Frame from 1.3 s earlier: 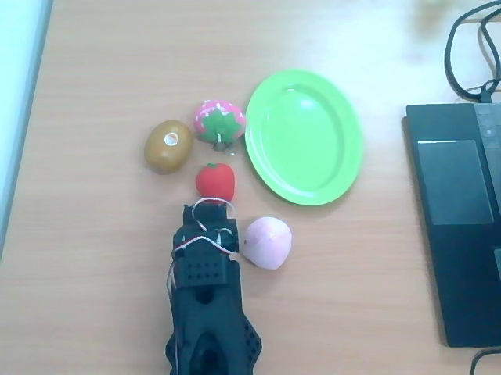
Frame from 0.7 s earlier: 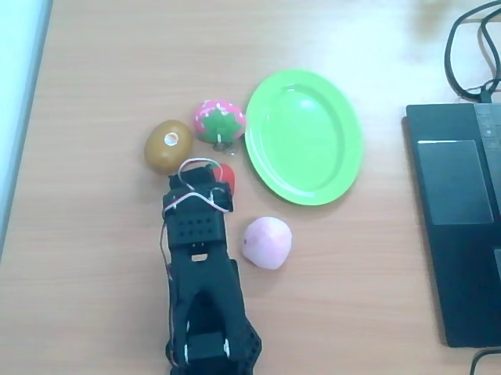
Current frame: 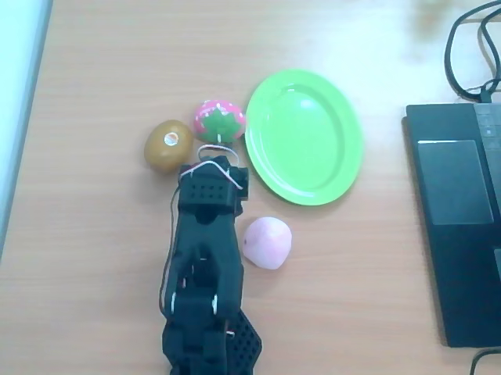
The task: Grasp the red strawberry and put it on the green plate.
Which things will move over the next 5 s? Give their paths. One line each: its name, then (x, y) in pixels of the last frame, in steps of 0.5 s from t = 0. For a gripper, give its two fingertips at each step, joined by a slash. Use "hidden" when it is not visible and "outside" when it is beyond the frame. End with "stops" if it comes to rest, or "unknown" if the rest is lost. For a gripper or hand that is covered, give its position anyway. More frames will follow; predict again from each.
red strawberry: hidden hidden hidden (189, 220) (95, 285) (70, 331) (61, 360) (52, 354) (53, 356) stops
gripper: (228, 205)/(211, 165) (232, 204)/(217, 165) (232, 213)/(220, 181) (231, 216)/(223, 196) (235, 213)/(224, 182) (228, 211)/(221, 190) (216, 204)/(216, 204) (177, 182)/(177, 182) (91, 228)/(59, 218) (85, 286)/(25, 291) (91, 321)/(20, 344)

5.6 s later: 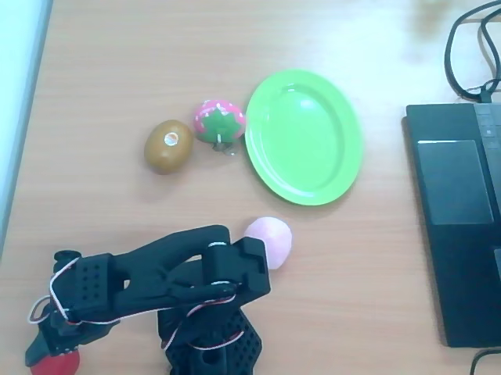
red strawberry: (55, 359) (56, 359) (54, 357) (57, 359) (59, 361) (60, 361) (60, 360) (50, 324) (79, 209) hidden hidden
gripper: (100, 334)/(34, 362) (94, 342)/(37, 368) (81, 345)/(30, 364) (84, 346)/(34, 363) (84, 353)/(31, 373) (87, 354)/outside (87, 355)/(53, 369) (69, 333)/(37, 336) (85, 212)/(68, 189) (211, 123)/(211, 95) (280, 130)/(288, 108)

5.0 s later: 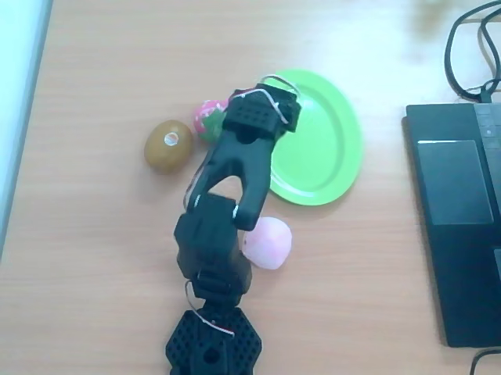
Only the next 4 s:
gripper: (280, 130)/(288, 108) (298, 146)/(309, 125) (300, 148)/(320, 113) (303, 154)/(323, 120) (298, 125)/(317, 87) (244, 127)/(244, 126) (218, 177)/(218, 177) (214, 225)/(214, 225) (212, 240)/(212, 240)

